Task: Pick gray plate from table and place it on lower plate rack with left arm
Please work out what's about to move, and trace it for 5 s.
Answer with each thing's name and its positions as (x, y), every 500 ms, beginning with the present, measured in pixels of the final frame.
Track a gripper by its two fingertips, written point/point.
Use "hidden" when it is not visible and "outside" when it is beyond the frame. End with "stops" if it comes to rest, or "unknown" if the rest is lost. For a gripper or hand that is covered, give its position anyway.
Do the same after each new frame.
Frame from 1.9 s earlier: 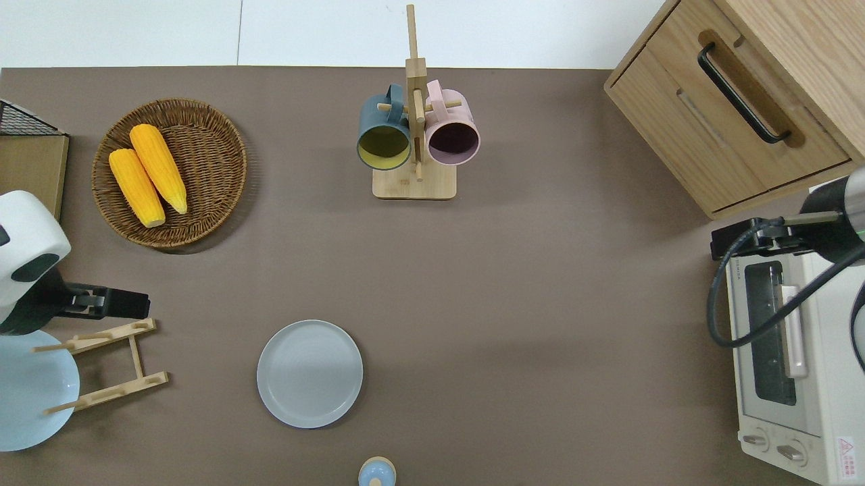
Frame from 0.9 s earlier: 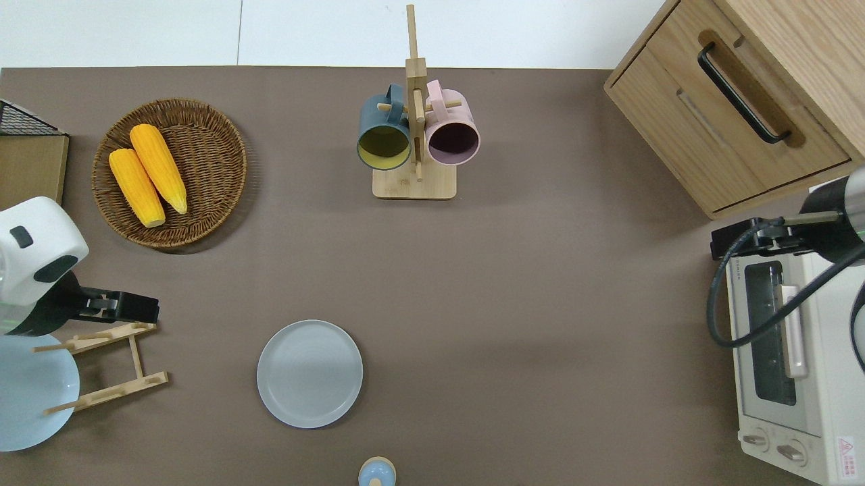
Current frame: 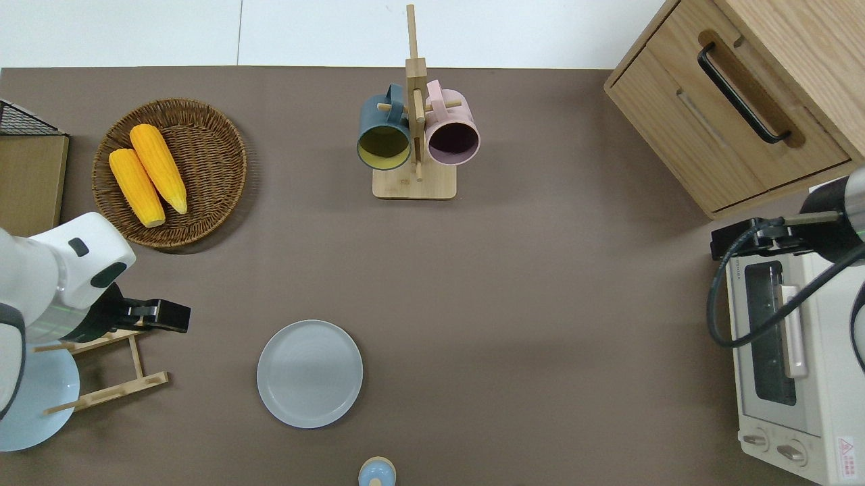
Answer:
gray plate: (309, 374) (309, 374) (309, 374) (309, 374) (309, 374) (309, 374) (311, 373) (317, 369) (319, 365) (319, 360) (296, 356)
robot's left gripper: (183, 326)/(118, 326) (215, 349)/(157, 351) (243, 366)/(190, 367) (267, 369)/(216, 368) (284, 363)/(235, 362) (296, 357)/(248, 357) (296, 355)/(253, 356) (280, 354)/(273, 354) (279, 355)/(277, 355) (276, 356)/(273, 356) (244, 358)/(243, 358)

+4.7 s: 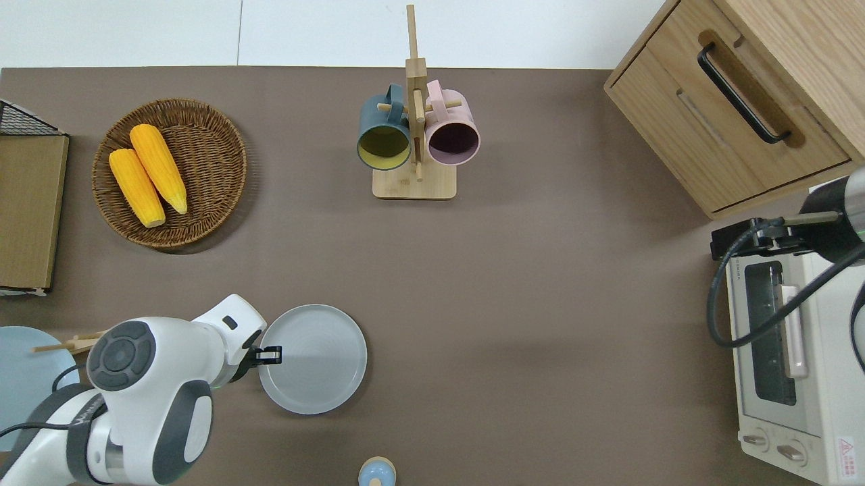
gray plate: (312, 359) (280, 354) (223, 358) (158, 376) (96, 392) (58, 395) hidden hidden hidden hidden hidden
robot's left gripper: (264, 358)/(262, 359) (223, 355)/(222, 355) (158, 361)/(157, 361) (80, 377)/(79, 377) (17, 396)/(15, 396) outside outside (8, 389)/(7, 389) (15, 384)/(14, 384) (36, 374)/(35, 374) (38, 373)/(37, 373)

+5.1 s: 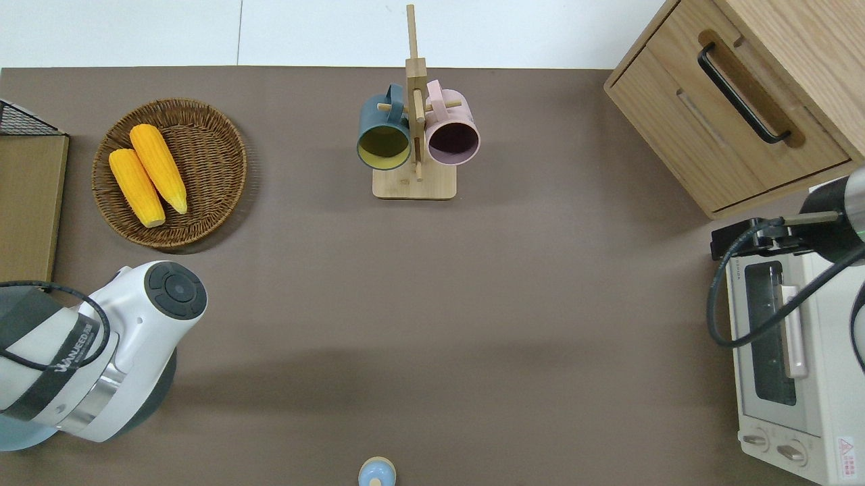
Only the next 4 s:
robot's left gripper: (38, 373)/(37, 373) (58, 369)/(19, 377) (75, 361)/(0, 376) (97, 339)/(18, 357) (146, 309)/(71, 330) (197, 301)/(127, 311) (217, 272)/(150, 277) (189, 270)/(121, 280) (196, 274)/(128, 282)

